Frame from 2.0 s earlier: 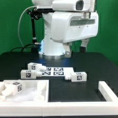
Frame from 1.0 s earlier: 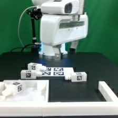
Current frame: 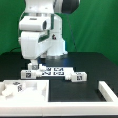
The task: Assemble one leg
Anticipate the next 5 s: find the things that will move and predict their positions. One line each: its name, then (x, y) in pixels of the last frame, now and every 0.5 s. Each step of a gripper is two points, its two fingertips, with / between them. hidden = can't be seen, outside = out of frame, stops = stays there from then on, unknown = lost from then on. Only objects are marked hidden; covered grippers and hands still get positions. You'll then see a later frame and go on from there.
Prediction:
white square tabletop: (22, 91) (22, 91) (22, 91) (22, 91) (28, 91) (40, 91) (54, 91) (70, 91) (81, 91) stops
white tagged table leg: (14, 88) (14, 88) (14, 88) (14, 88) (20, 88) (32, 88) (46, 88) (60, 88) (71, 88) stops
gripper: (38, 68)/(44, 62) (23, 84)/(27, 77) (26, 87)/(30, 80) (29, 88)/(31, 84) (31, 86)/(31, 86) (57, 86)/(57, 85) (58, 86)/(58, 85) (76, 86)/(76, 85) (81, 86)/(81, 85) (82, 88)/(79, 83) (79, 73)/(76, 66)

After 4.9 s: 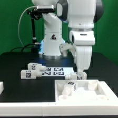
white tagged table leg: (76, 77) (76, 77) (76, 77) (76, 76) (77, 76) (80, 75) (84, 75) (85, 75) stops
gripper: (80, 75)/(77, 69) (78, 72)/(76, 66) (77, 75)/(75, 69) (75, 77)/(74, 72) (75, 76)/(75, 73) (77, 75)/(82, 73) (78, 74)/(84, 73) (81, 74)/(87, 73) (77, 75)/(91, 72) (76, 73)/(92, 70) (78, 72)/(94, 69)

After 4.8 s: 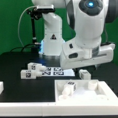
white tagged table leg: (85, 75) (85, 75) (85, 75) (85, 75) (85, 75) (85, 72) (86, 67) (90, 64) (95, 63) (98, 66) (97, 71)
gripper: (78, 73)/(93, 70) (77, 73)/(92, 70) (78, 74)/(94, 71) (80, 76)/(96, 74) (80, 77)/(94, 75) (84, 76)/(90, 75) (84, 64)/(91, 62) (86, 62)/(94, 61) (90, 57)/(99, 55) (94, 58)/(103, 57) (92, 58)/(102, 57)

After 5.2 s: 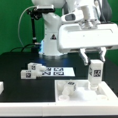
white tagged table leg: (96, 74) (102, 81) (103, 84) (103, 85) (103, 85) (103, 85) (103, 85) (103, 85) (102, 85) (102, 85) (100, 86)
gripper: (90, 63)/(100, 63) (97, 70)/(106, 69) (99, 74)/(108, 72) (98, 76)/(107, 75) (96, 76)/(109, 75) (92, 78)/(113, 74) (94, 79)/(115, 75) (94, 79)/(116, 76) (96, 81)/(110, 78) (97, 82)/(107, 81) (95, 83)/(105, 81)

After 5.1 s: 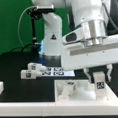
gripper: (95, 83)/(105, 81) (95, 83)/(105, 81) (94, 83)/(103, 82) (97, 82)/(103, 82) (98, 82)/(105, 82) (89, 80)/(106, 80) (89, 79)/(111, 76) (96, 78)/outside (95, 80)/(111, 77) (98, 79)/(108, 78) (95, 79)/(104, 80)

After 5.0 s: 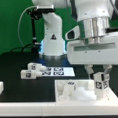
white square tabletop: (81, 91) (81, 91) (81, 91) (81, 91) (80, 91) (79, 91) (78, 91) (80, 91) (81, 91) stops
white tagged table leg: (102, 86) (102, 86) (102, 87) (103, 87) (102, 87) (99, 87) (98, 86) (101, 87) (104, 87) stops
gripper: (95, 79)/(104, 80) (96, 79)/(102, 80) (97, 77)/(101, 80) (90, 78)/(109, 80) (87, 80)/(110, 80) (90, 81)/(107, 80) (93, 80)/(103, 80) (99, 80)/(107, 82) (104, 80)/(108, 83) (97, 79)/(112, 84) (93, 80)/(115, 83)

